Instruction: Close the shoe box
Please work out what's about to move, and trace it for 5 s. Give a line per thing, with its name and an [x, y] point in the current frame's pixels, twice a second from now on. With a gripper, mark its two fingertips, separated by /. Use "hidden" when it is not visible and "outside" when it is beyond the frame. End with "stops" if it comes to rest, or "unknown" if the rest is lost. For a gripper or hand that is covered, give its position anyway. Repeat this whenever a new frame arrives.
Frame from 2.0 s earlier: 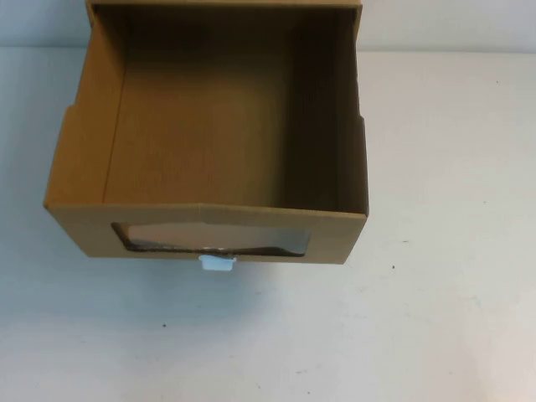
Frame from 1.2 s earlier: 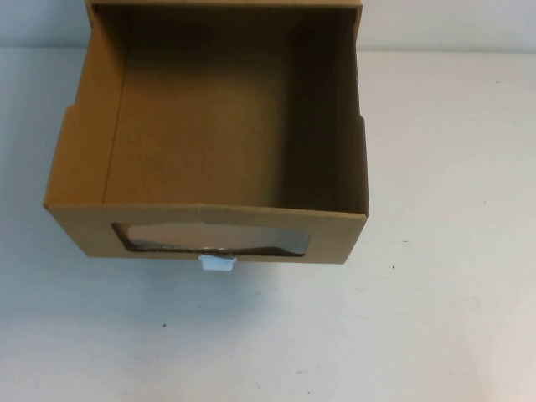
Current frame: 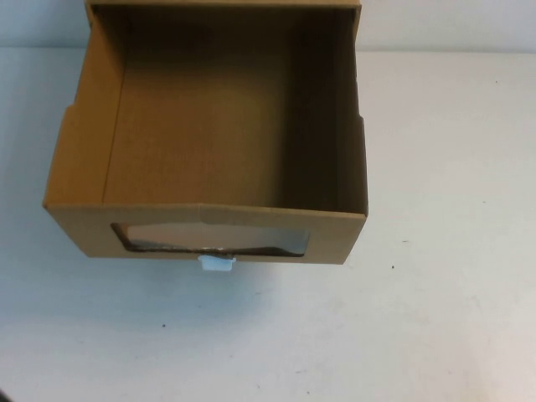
brown cardboard shoe box drawer: [213, 134] [213, 134] [213, 134] [213, 134] [213, 134] [213, 134] [213, 134] [213, 134] [212, 136] [213, 132] [217, 118]
black robot gripper: outside outside outside outside outside outside [482, 266]/[482, 286] [272, 262]/[280, 308] [213, 223]/[208, 254] [198, 200]/[205, 218] [194, 173]/[201, 191]

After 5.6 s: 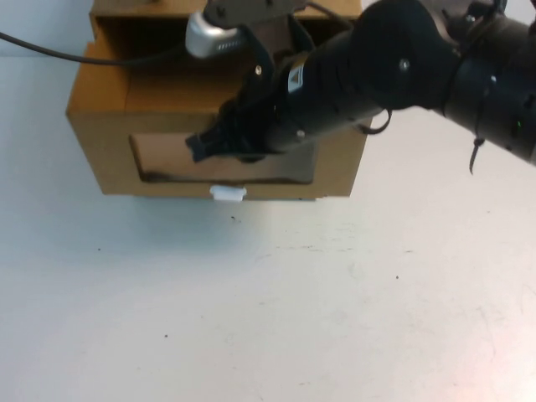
brown cardboard shoe box drawer: [222, 100] [225, 75] [225, 74] [225, 64] [224, 56] stops
black robot gripper: [189, 141]/[196, 157] [199, 58]/[204, 75] [209, 46]/[215, 70] [212, 23]/[215, 42] [208, 21]/[211, 38] [230, 9]/[234, 25] [340, 83]/[342, 101] [496, 218]/[495, 242] outside outside outside

